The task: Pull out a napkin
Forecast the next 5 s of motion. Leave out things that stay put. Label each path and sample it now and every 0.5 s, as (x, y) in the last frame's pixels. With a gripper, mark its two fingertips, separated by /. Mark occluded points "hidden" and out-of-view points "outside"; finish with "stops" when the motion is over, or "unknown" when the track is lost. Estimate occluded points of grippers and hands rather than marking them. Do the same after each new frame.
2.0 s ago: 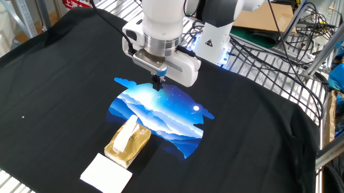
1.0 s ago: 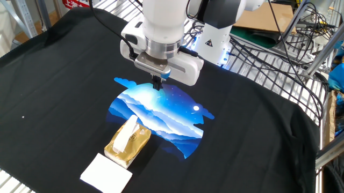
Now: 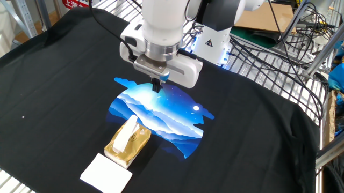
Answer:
gripper: (156, 91)/(156, 91) (150, 96)/(150, 96) (149, 102)/(149, 102) (150, 110)/(150, 110) (146, 107)/(146, 107) stops

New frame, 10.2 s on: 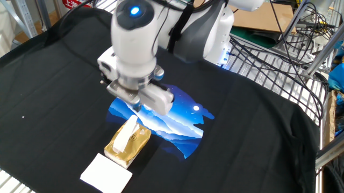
gripper: (138, 108)/(138, 108) (132, 119)/(132, 119) (130, 123)/(130, 123) (130, 123)/(130, 123) (130, 123)/(130, 123) (118, 117)/(140, 131) (110, 128)/(131, 142) (110, 129)/(132, 142) (112, 128)/(133, 141) stops

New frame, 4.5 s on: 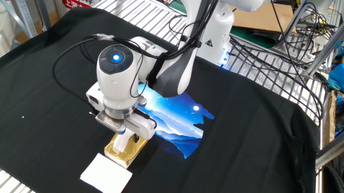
gripper: (114, 127)/(135, 140) (114, 128)/(135, 140) (115, 128)/(136, 141) (115, 128)/(136, 140) (115, 129)/(136, 141) (111, 136)/(132, 148) (110, 139)/(131, 151) (113, 135)/(134, 147) stops

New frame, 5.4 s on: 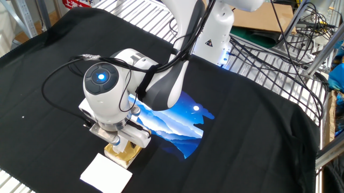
gripper: (112, 133)/(133, 145) (112, 133)/(133, 145) (112, 134)/(133, 145) (112, 134)/(133, 145) (112, 134)/(133, 145) (112, 134)/(133, 145) (122, 139)/(122, 139) (121, 139)/(121, 139) (120, 139)/(120, 139) (120, 137)/(120, 137) (121, 134)/(121, 134)

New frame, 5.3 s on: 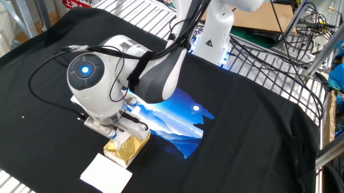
white paper napkin: (124, 135) (124, 134) (124, 134) (124, 134) (124, 133) (123, 132) (122, 131) (120, 130) (119, 128) (119, 127) (119, 125)
gripper: (123, 129)/(123, 129) (124, 129)/(124, 129) (123, 129)/(123, 129) (123, 129)/(123, 129) (123, 127)/(123, 127) (122, 126)/(122, 126) (122, 126)/(122, 126) (119, 123)/(119, 123) (121, 122)/(121, 122) (122, 120)/(122, 120) (120, 119)/(120, 119)

